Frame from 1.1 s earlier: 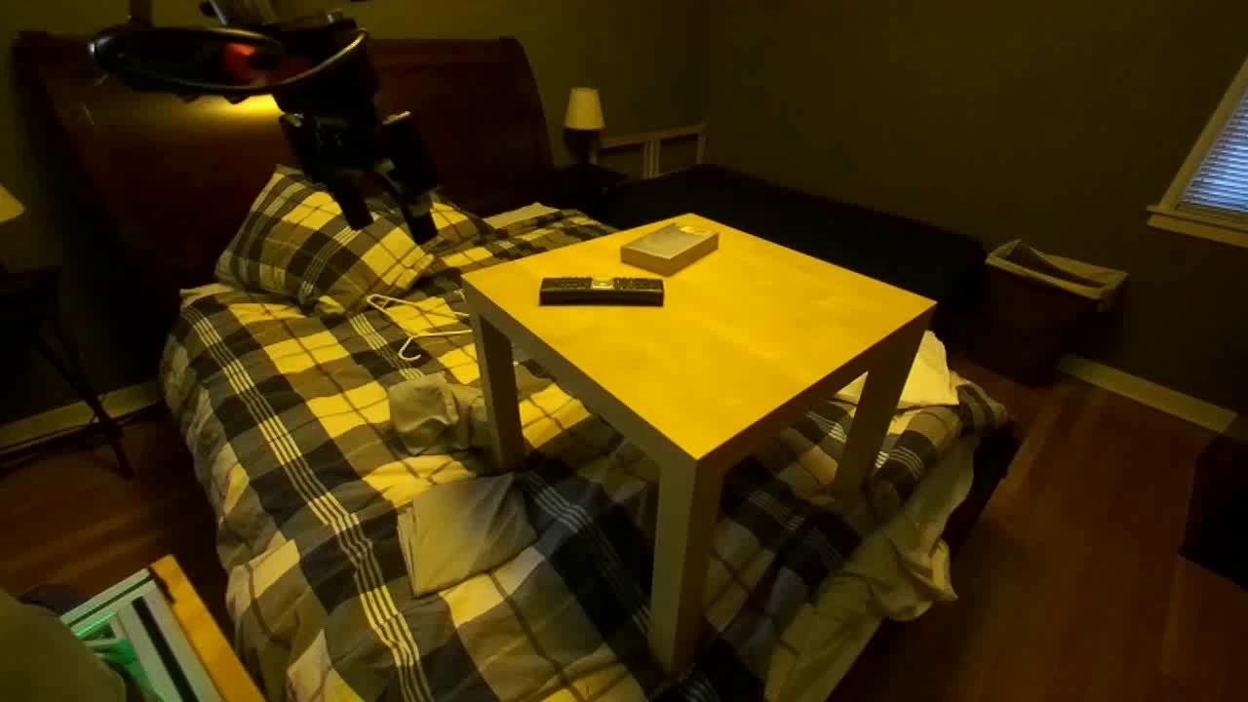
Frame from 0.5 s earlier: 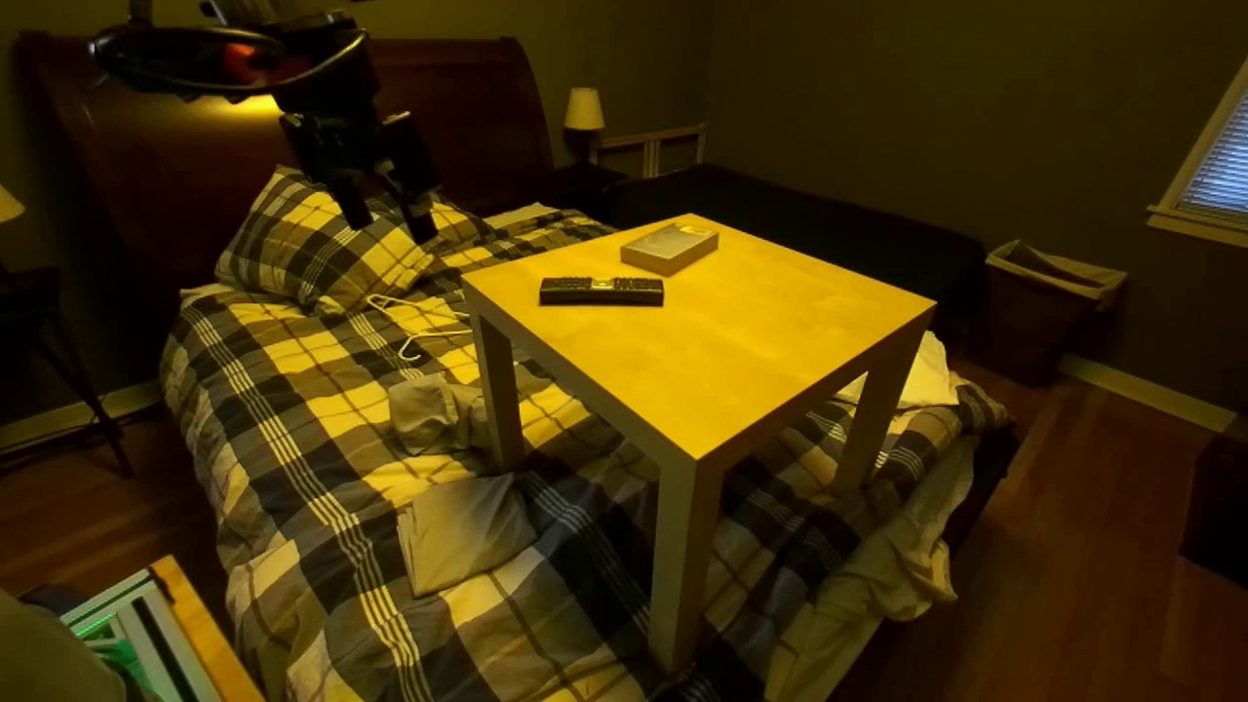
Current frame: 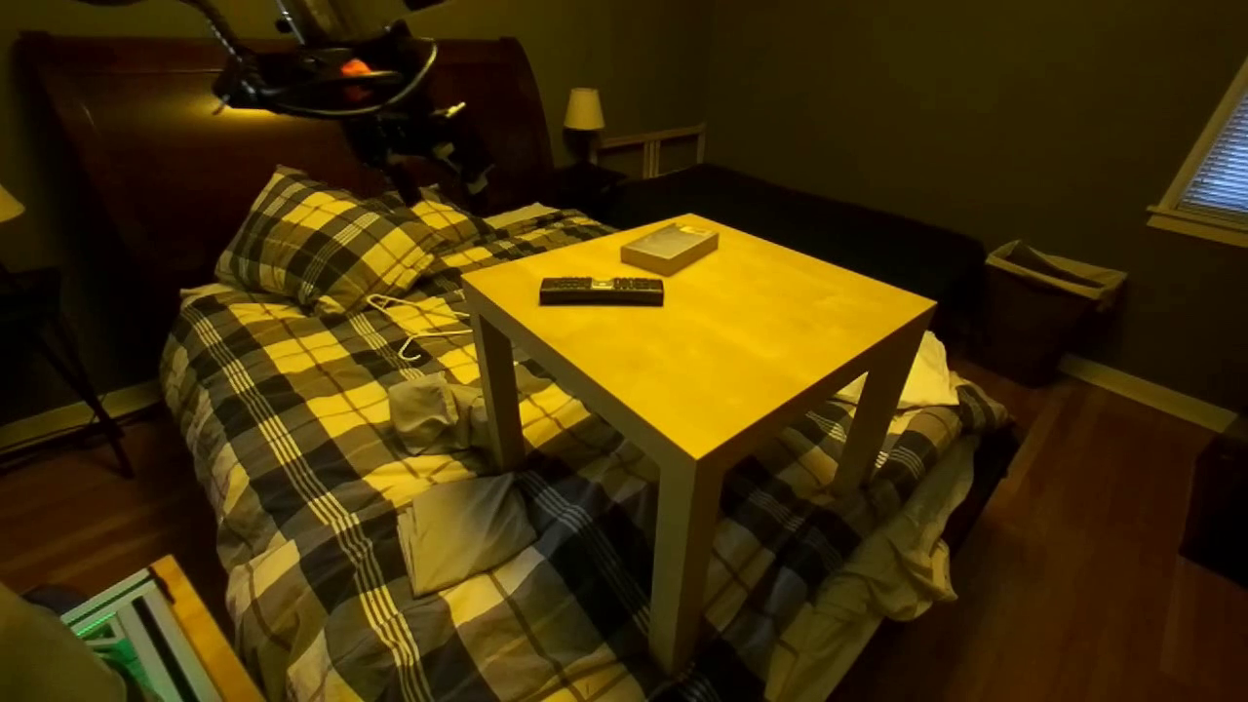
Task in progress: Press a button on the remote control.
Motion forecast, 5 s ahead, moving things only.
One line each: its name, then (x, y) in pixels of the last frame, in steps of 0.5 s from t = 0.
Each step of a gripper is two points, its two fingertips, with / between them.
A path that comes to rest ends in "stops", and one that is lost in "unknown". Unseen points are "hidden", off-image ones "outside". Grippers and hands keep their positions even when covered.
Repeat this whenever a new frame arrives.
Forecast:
gripper: (483, 213)/(421, 207) (590, 221)/(534, 214) (640, 241)/(618, 238) (640, 257)/(639, 257) (632, 268)/(632, 267) (633, 269)/(633, 269) (634, 275)/(634, 275) stops

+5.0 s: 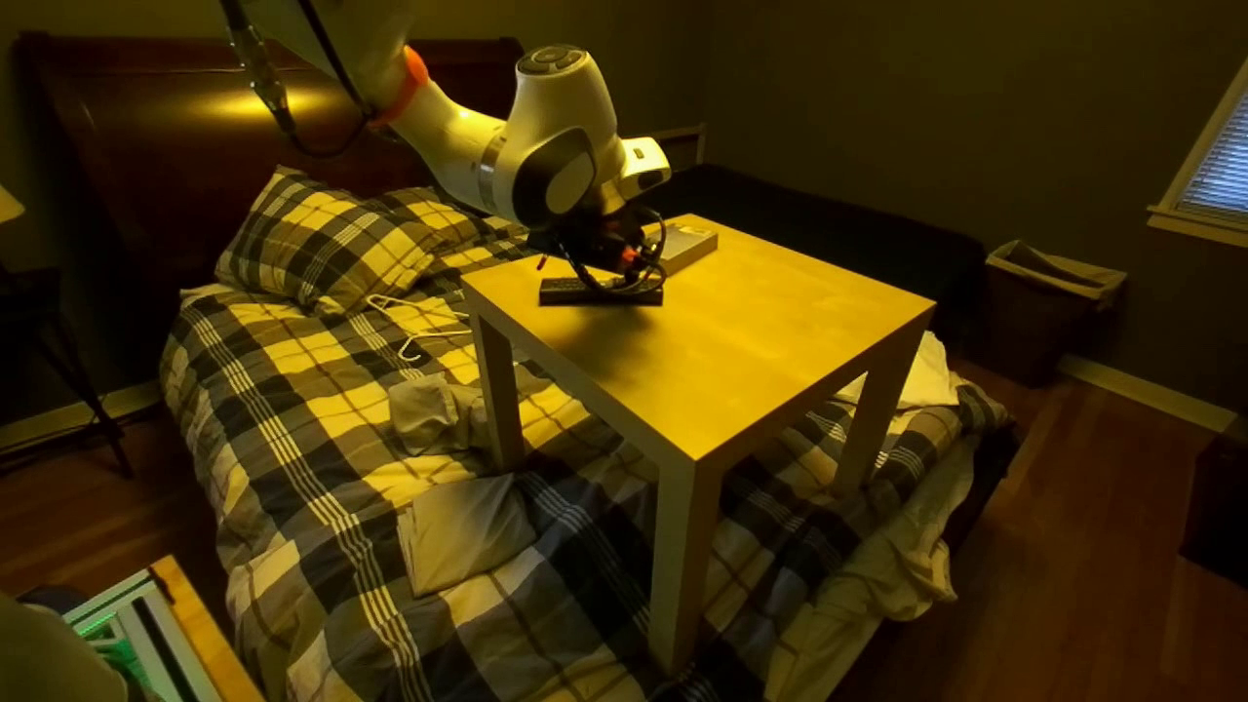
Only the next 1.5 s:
gripper: (634, 279)/(633, 279) (631, 280)/(631, 280) (633, 276)/(633, 276) (623, 243)/(613, 241)

